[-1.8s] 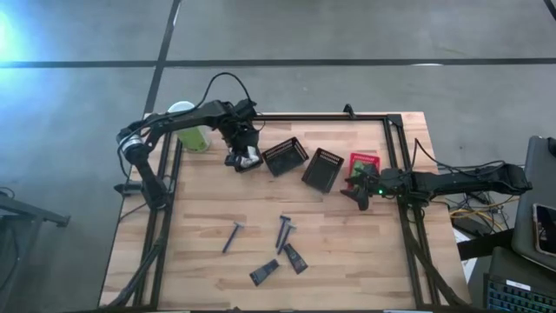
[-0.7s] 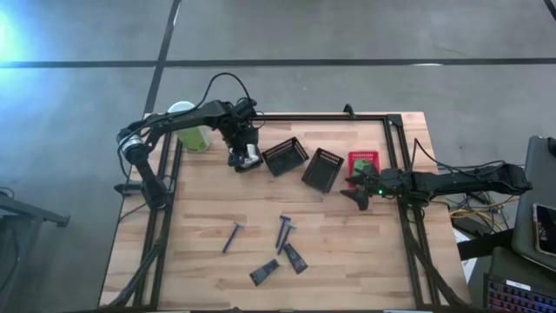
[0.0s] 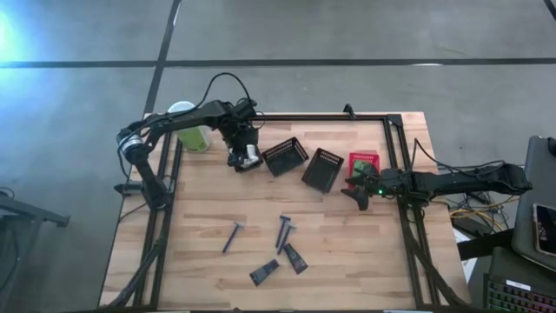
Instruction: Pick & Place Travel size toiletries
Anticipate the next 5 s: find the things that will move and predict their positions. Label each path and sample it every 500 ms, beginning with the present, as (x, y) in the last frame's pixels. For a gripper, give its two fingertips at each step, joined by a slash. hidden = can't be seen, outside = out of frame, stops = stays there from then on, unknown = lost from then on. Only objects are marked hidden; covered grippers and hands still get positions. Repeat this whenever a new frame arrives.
robot's left gripper: (247, 158)/(247, 158) (248, 157)/(248, 158) (248, 158)/(248, 158) (249, 158)/(248, 159) (248, 158)/(248, 159) (248, 159)/(248, 160) (248, 155)/(248, 160) (246, 151)/(246, 161) (243, 142)/(243, 156) (248, 153)/(245, 161) (275, 155)/(270, 163)

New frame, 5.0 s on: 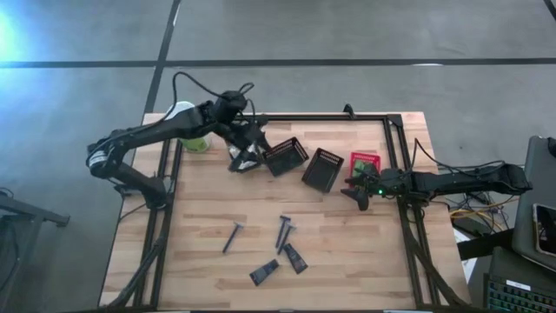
robot's left gripper: (275, 155)/(270, 163) (286, 134)/(282, 146) (267, 156)/(266, 163) (265, 151)/(261, 163) (265, 136)/(260, 152) (256, 119)/(266, 124) (242, 137)/(257, 136) (226, 139)/(245, 139) (230, 146)/(248, 145) (234, 144)/(241, 143) (227, 146)/(247, 145)

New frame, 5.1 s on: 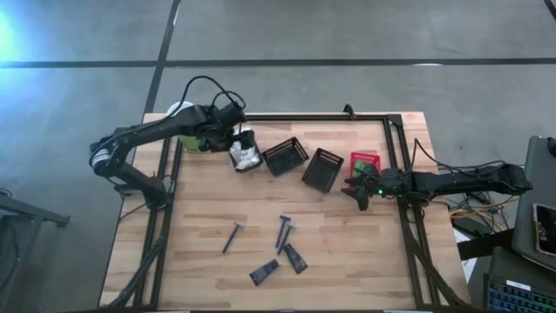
robot's left gripper: (229, 149)/(247, 147) (234, 152)/(239, 151) (234, 156)/(239, 156) (229, 175)/(247, 179) (233, 169)/(249, 175) (225, 155)/(243, 162) (226, 147)/(244, 156) (231, 149)/(247, 158) (220, 175)/(235, 187) (213, 199)/(225, 215) (212, 209)/(226, 225)

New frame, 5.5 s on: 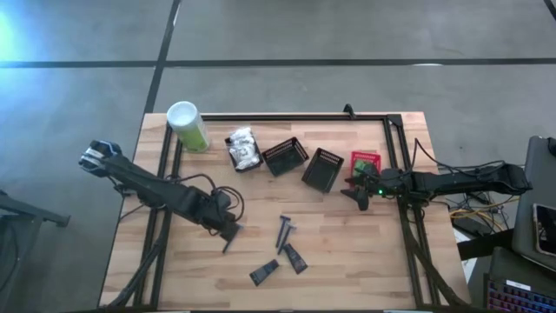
blue disposable razor: (233, 237) (233, 237) (233, 237) (233, 237) (233, 237) (233, 237) (232, 237) (232, 237) (238, 229) (253, 208) (269, 182)
robot's left gripper: (217, 219)/(232, 230) (217, 218)/(233, 229) (220, 213)/(236, 224) (221, 229)/(237, 240) (224, 232)/(241, 241) (227, 231)/(239, 238) (227, 228)/(236, 233) (231, 230)/(235, 231) (234, 226)/(237, 228) (259, 200)/(261, 202) (278, 172)/(280, 174)

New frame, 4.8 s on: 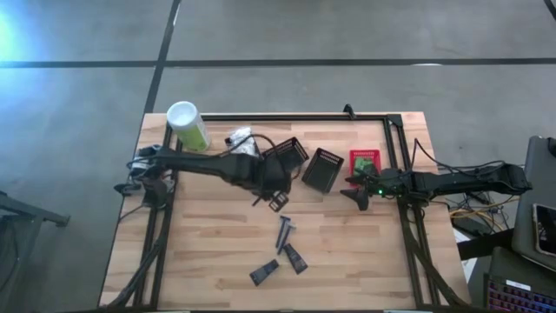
blue disposable razor: (263, 192) (279, 167) (287, 161) stops
robot's left gripper: (268, 186)/(270, 188) (291, 157)/(293, 159) (300, 144)/(302, 145) (289, 146)/(294, 151) (287, 141)/(294, 147) (286, 138)/(292, 144) (285, 139)/(290, 145) (284, 139)/(290, 145) (281, 144)/(287, 150) (273, 161)/(280, 167) (285, 154)/(290, 161)
robot's right gripper: (340, 192)/(344, 181) (340, 191)/(344, 182) (340, 190)/(344, 182) (340, 190)/(343, 183) (340, 191)/(344, 182) (340, 190)/(344, 180) (341, 177)/(343, 161) (352, 189)/(349, 175) (364, 185)/(362, 171) stops

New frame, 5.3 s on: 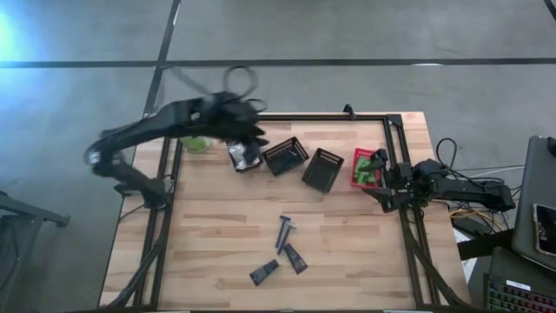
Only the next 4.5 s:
robot's left gripper: (264, 133)/(268, 141) (218, 158)/(218, 166) (213, 172)/(212, 181) (222, 190)/(219, 199) (221, 188)/(219, 196) (220, 181)/(216, 185) (221, 185)/(218, 186) (223, 193)/(222, 198) stops
robot's right gripper: (362, 188)/(358, 170) (362, 190)/(357, 169) (362, 190)/(357, 168) (362, 189)/(357, 169) (361, 166)/(358, 152) (355, 153)/(349, 154) (309, 201)/(319, 196) (292, 252)/(307, 240) (286, 252)/(298, 243) (294, 252)/(299, 245)

